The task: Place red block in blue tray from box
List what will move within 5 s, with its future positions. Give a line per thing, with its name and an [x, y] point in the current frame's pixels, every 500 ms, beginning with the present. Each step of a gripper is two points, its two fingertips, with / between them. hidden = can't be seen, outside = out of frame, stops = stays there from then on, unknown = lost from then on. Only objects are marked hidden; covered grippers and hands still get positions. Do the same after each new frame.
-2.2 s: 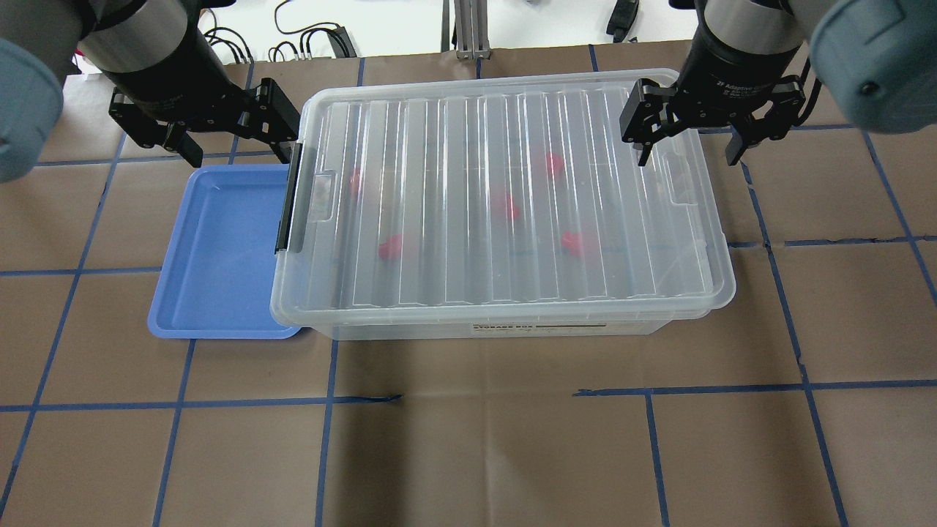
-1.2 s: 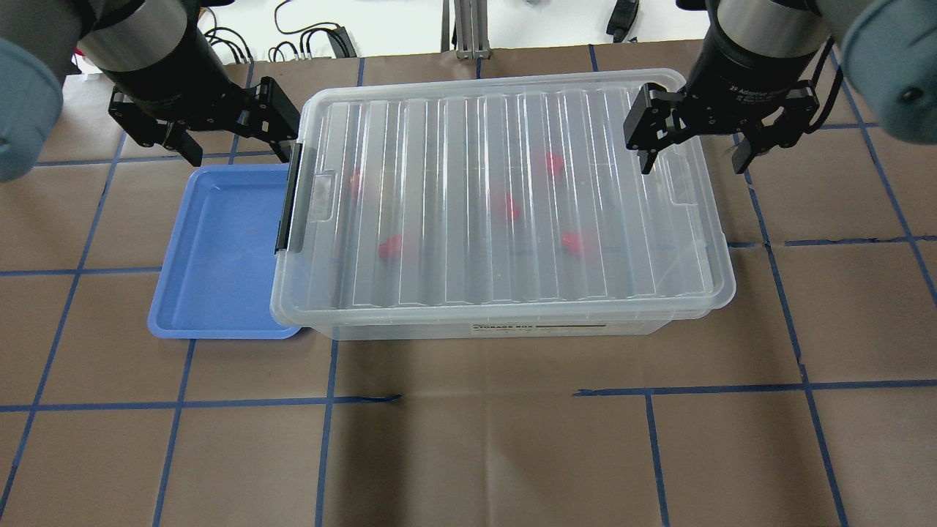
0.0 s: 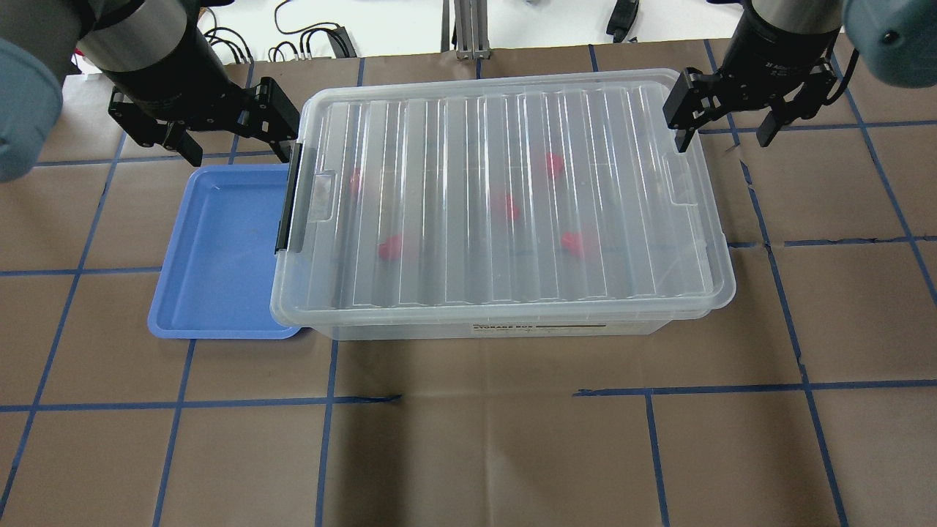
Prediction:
clear plastic box lid: [502, 195] [502, 195] [502, 195] [505, 195] [530, 195] [562, 193] [588, 193] [625, 193] [652, 192] [658, 192] [660, 192]
robot's left gripper: [203, 159]/[284, 155] [203, 159]/[283, 154] [203, 159]/[284, 155] [203, 160]/[284, 155] [203, 159]/[283, 155] [206, 159]/[285, 158] [228, 158]/[293, 184] [276, 185]/[302, 236] [341, 197]/[341, 249] [384, 217]/[381, 263] [397, 225]/[396, 267]
robot's right gripper: [680, 148]/[756, 143] [693, 166]/[760, 163] [693, 197]/[757, 195] [699, 201]/[763, 198] [723, 200]/[787, 197] [753, 200]/[818, 196] [780, 200]/[846, 195] [818, 201]/[884, 197] [854, 194]/[922, 189] [885, 193]/outside [903, 178]/outside

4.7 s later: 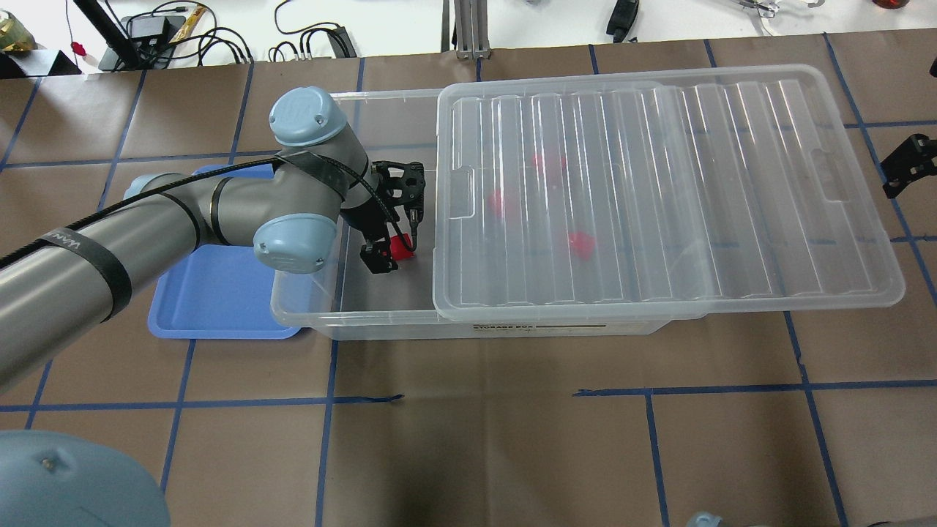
red block: [394, 247] [395, 247] [391, 242] [363, 221] [282, 212] [209, 223] [218, 248] [229, 254] [241, 260] stops
robot's left gripper: [392, 221]/[391, 266] [398, 227]/[397, 266] [396, 236]/[396, 254] [366, 217]/[366, 237] [283, 188]/[282, 209] [202, 216]/[197, 236] [227, 245]/[223, 263] [244, 249]/[240, 270] [233, 217]/[225, 264] [225, 189]/[228, 241] [190, 169]/[232, 213]
robot's right gripper: [892, 190]/outside [905, 165]/outside [844, 134]/[931, 140] [727, 134]/[815, 145] [660, 149]/[747, 158] [658, 151]/[742, 152] [729, 139]/[813, 137] [853, 131]/[936, 126] outside outside [916, 195]/outside

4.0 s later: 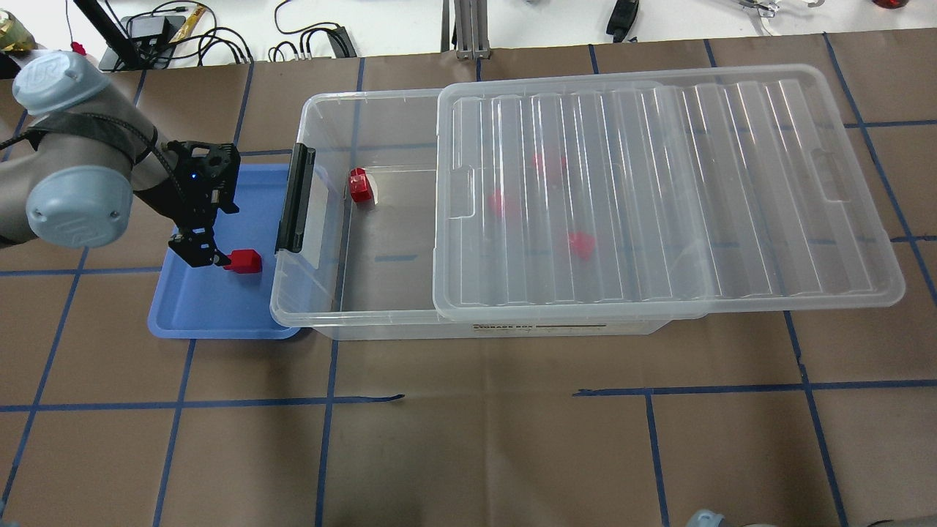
clear plastic box lid: [660, 192] [660, 192] [660, 192] [660, 192] [639, 191] [601, 193] [559, 195] [522, 195] [507, 195] stops
robot's left gripper: [232, 214]/[226, 262] [222, 188]/[227, 240] [188, 167]/[234, 208] [170, 166]/[248, 170] [175, 213]/[256, 204] stops
robot's right gripper: outside outside [913, 196]/outside [880, 201]/outside [852, 197]/[920, 197] [814, 207]/[883, 208] [775, 213]/[843, 215] [736, 212]/[802, 216] [720, 210]/[783, 215] [744, 172]/[813, 175] [724, 135]/[806, 133]

